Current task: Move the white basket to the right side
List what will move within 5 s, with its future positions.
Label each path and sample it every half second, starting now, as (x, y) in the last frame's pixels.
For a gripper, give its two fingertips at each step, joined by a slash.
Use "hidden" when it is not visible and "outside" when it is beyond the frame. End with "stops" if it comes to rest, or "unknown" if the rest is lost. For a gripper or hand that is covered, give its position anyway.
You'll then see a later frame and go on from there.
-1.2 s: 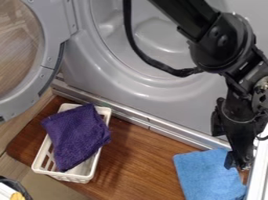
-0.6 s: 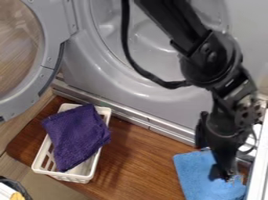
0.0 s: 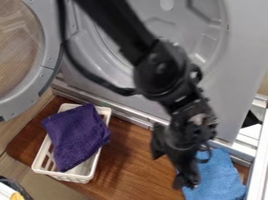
white plastic basket: (73, 143) (73, 143) (73, 143) (74, 143) (84, 140) (99, 136) (123, 144) (157, 162) (187, 174) (198, 175) (202, 175)
purple cloth: (76, 136) (76, 136) (76, 135) (76, 135) (87, 132) (104, 128) (130, 137) (164, 154) (193, 162) (203, 162) (208, 159)
black robot gripper: (155, 157)/(176, 187) (116, 163)/(142, 186) (102, 167)/(128, 185) (89, 170)/(114, 183) (94, 170)/(106, 177) (100, 164)/(108, 170) (121, 175)/(130, 181) (156, 196)/(164, 198) (191, 198)/(199, 198) (205, 198)/(218, 198) (204, 195)/(229, 198)

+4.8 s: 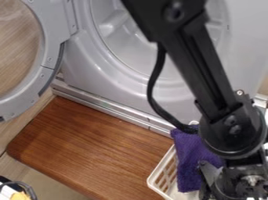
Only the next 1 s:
black robot gripper: (206, 198)/(231, 198) (200, 187)/(226, 198) (194, 174)/(220, 198)

